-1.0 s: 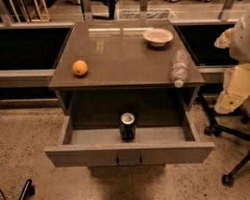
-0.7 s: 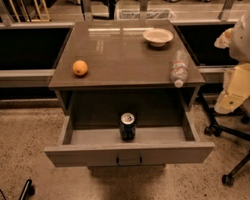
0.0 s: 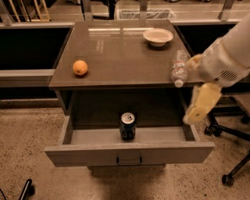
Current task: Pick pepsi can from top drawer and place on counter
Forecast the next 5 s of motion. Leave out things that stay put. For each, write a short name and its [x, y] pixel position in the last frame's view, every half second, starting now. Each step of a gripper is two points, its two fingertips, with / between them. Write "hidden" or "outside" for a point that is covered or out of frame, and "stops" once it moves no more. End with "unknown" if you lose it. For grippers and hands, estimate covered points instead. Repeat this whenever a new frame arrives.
dark blue Pepsi can: [128, 127] [128, 127] [128, 127] [128, 127] [128, 127] [128, 127] [128, 127] [128, 127] [127, 127] [125, 115] [122, 104]
robot gripper with yellow fingers: [187, 122]/[184, 68] [171, 132]/[164, 83] [163, 133]/[153, 85] [145, 134]/[140, 90] [135, 136]/[139, 93] [131, 134]/[135, 102] [127, 135]/[132, 110] [125, 134]/[129, 112] [124, 131]/[127, 116] [122, 120]/[124, 103] [120, 110]/[121, 91]

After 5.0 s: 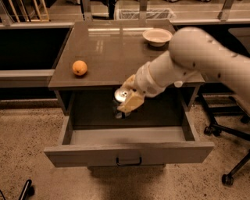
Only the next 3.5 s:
dark blue Pepsi can: [122, 104] [127, 82] [133, 64] [135, 55] [136, 57] [137, 59] stops
robot gripper with yellow fingers: [120, 110]/[121, 91] [125, 87]/[126, 66] [130, 66]/[132, 48] [131, 54]/[132, 41] [130, 55]/[133, 44] [129, 58]/[133, 44] [142, 59]/[149, 36] [157, 58]/[166, 31]

